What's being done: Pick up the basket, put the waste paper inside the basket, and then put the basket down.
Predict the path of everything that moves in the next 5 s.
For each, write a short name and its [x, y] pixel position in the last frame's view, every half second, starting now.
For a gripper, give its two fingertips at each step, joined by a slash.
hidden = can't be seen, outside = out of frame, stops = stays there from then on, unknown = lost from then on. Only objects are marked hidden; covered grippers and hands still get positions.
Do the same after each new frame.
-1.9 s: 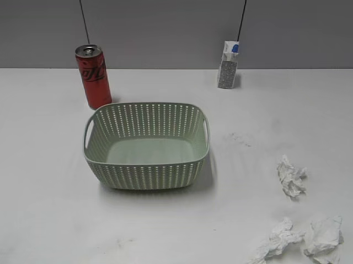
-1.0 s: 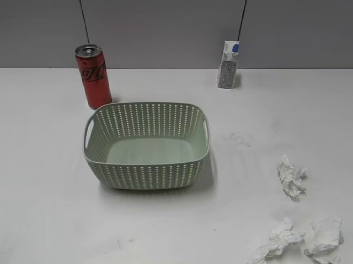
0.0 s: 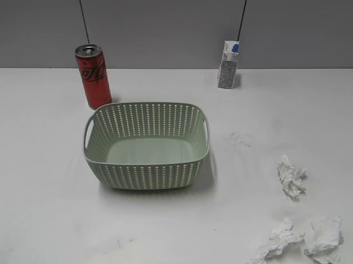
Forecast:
green perforated plastic basket: [147, 145] [147, 145] [147, 145] [147, 145] [148, 151] [134, 151] [124, 155] [131, 172] [133, 175] stops
small crumpled white tissue: [291, 177] [291, 177] [291, 177] [291, 177] [291, 177] [291, 177] [291, 177] [291, 177] [292, 177] [215, 116] [176, 183]
robot's left gripper: outside outside [20, 111]/[52, 111] [87, 136]/[116, 141] [99, 151]/[106, 152] [88, 141]/[88, 141] [70, 152]/[70, 152] [81, 158]/[81, 158] [76, 161]/[76, 161] stops
robot's right gripper: outside outside outside outside outside outside [347, 177]/outside [269, 171]/[294, 164] [278, 180]/[294, 178] [212, 107]/[213, 106] [157, 129]/[188, 115]

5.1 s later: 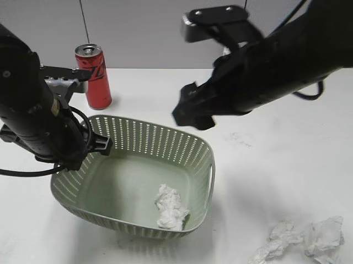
green perforated plastic basket: [133, 177] [133, 177] [135, 175] [136, 174] [141, 170] [143, 168] [144, 167] [144, 166] stops
small crumpled white tissue: [171, 208] [168, 208] [169, 207] [172, 205] [177, 201] [178, 199] [179, 198] [179, 197] stops
wide crumpled white tissue: [324, 240] [324, 240] [324, 240] [314, 174] [210, 130] [165, 143] [150, 171] [135, 199] stops
long twisted white tissue: [277, 243] [277, 243] [277, 243] [277, 243] [277, 243] [277, 243] [277, 243] [277, 243] [274, 238] [263, 231] [226, 212]
robot's left gripper: [77, 163]/[77, 163] [77, 163]/[77, 163] [78, 162]/[78, 162] [79, 161]/[79, 161] [84, 160]/[84, 160] [88, 157]/[88, 157] [88, 157]/[88, 157] [89, 156]/[89, 156] stops
robot's right gripper: [179, 116]/[210, 104] [334, 209]/outside [316, 239]/[352, 238] [319, 200]/[320, 200] [205, 91]/[205, 91] [141, 134]/[174, 118] [263, 139]/[296, 129] [280, 231]/[311, 220] [275, 249]/[305, 237] [281, 235]/[284, 234] [271, 118]/[271, 118]

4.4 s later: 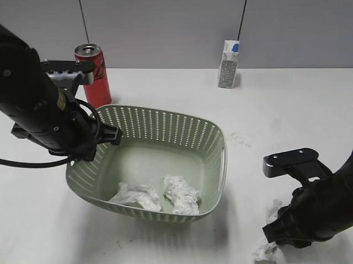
green perforated plastic basket: [147, 163] [146, 164] [145, 165] [145, 166] [159, 137] [170, 133] [175, 134] stops
small crumpled white tissue: [181, 195] [181, 196] [180, 196] [180, 196] [188, 161] [194, 153] stops
wide crumpled white tissue: [136, 197] [136, 198] [135, 199] [134, 200] [152, 164] [165, 156] [170, 155] stops
long twisted white tissue: [270, 234] [234, 215] [197, 197] [160, 178] [169, 146] [176, 139] stops
robot's left gripper: [91, 154]/[91, 154] [91, 155]/[91, 155] [91, 155]/[91, 155] [89, 157]/[89, 157] [102, 139]/[102, 139] [120, 131]/[134, 131] [71, 101]/[106, 104] outside outside outside outside
robot's right gripper: [278, 239]/[290, 235] [272, 164]/[272, 164] [209, 88]/[210, 88] [162, 150]/[189, 130] [279, 79]/[310, 68] [344, 75]/outside outside outside outside stops

